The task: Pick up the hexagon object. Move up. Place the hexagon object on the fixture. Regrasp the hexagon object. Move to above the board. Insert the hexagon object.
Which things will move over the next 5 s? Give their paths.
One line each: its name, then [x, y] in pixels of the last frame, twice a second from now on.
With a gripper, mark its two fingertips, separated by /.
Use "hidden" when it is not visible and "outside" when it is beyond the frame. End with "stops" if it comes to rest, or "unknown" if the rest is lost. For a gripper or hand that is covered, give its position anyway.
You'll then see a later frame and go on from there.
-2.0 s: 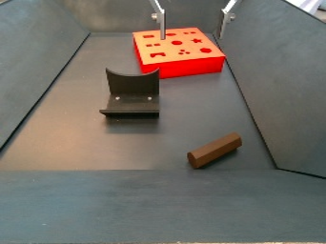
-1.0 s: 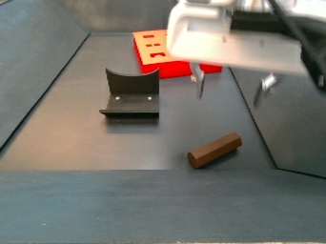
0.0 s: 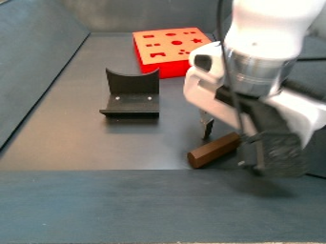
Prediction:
brown hexagonal peg: [214, 150] [214, 149] [214, 148] [213, 146] [218, 127] [223, 107] [232, 77] [219, 47] [193, 32] [173, 30] [154, 28]
gripper: [209, 137]/[247, 160] [215, 142]/[231, 153] [215, 142]/[232, 153] [213, 138]/[229, 148] [218, 121]/[236, 132] [221, 104]/[241, 114] [230, 74]/[253, 84] [212, 45]/[235, 52] [184, 31]/[206, 36] [164, 25]/[186, 27] [144, 24]/[164, 26]

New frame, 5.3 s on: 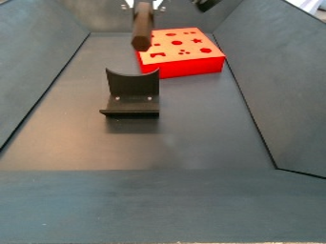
brown hexagonal peg: [143, 26] [129, 27] [131, 55] [130, 87] stops
gripper: [134, 24]/[153, 25] [120, 22]/[139, 23] [123, 47]/[141, 47] [123, 78]/[139, 78] [123, 81]/[139, 81] [110, 68]/[147, 68] [104, 39]/[146, 39] [106, 8]/[148, 7] [107, 8]/[149, 5] stops

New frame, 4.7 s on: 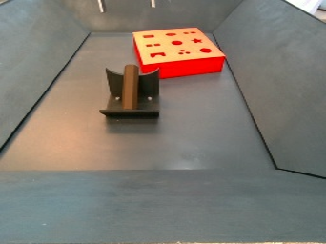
brown hexagonal peg: [131, 87] [131, 87] [131, 87] [131, 87] [131, 87] [131, 87] [131, 87] [131, 87] [130, 72] [130, 58] [128, 40]
gripper: [107, 11]/[150, 7] [107, 10]/[152, 7] [107, 8]/[153, 6] [107, 7]/[153, 3] [108, 11]/[154, 7] [113, 44]/[155, 41] [115, 68]/[154, 66] [116, 83]/[152, 81] [126, 83]/[143, 82] [122, 59]/[139, 58] [119, 32]/[138, 30]

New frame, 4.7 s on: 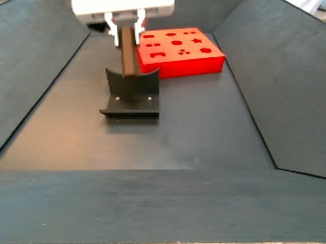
brown hexagonal peg: [129, 52] [127, 32] [124, 12] [122, 0] hidden hidden hidden hidden [208, 12] [215, 30] [208, 32]
gripper: [121, 49]/[139, 47] [117, 18]/[137, 16] outside outside outside outside outside outside [200, 6]/[215, 5] [209, 24]/[223, 24] [202, 28]/[216, 28]

